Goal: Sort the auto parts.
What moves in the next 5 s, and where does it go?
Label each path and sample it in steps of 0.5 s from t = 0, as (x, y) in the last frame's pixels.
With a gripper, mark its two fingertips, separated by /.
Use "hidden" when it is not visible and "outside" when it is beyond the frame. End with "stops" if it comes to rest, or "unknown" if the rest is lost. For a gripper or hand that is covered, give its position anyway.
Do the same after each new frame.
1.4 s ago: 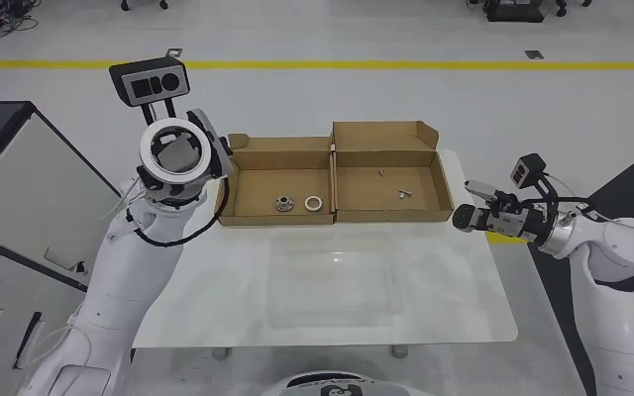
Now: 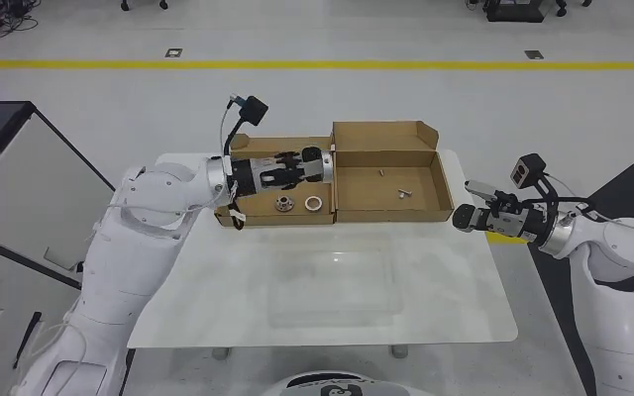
silver metal ring: (326, 166) (298, 170) (271, 174) (256, 187) (252, 194) (252, 198) hidden hidden hidden (266, 208) (266, 208)
robot's left gripper: (327, 164)/(328, 164) (299, 171)/(300, 171) (264, 170)/(265, 170) (248, 187)/(249, 187) (244, 192)/(244, 192) (246, 198)/(246, 199) (247, 204)/(247, 204) (234, 191)/(266, 208) (242, 171)/(284, 192) (283, 153)/(324, 178) (287, 154)/(322, 201)

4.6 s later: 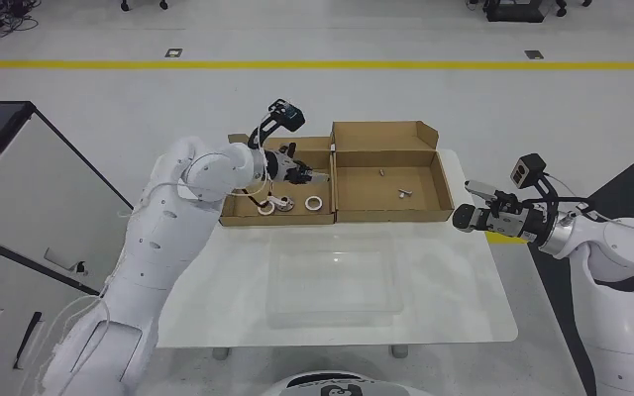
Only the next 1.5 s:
robot's left gripper: (288, 152)/(328, 181) (283, 157)/(316, 208) (275, 166)/(303, 225) unknown

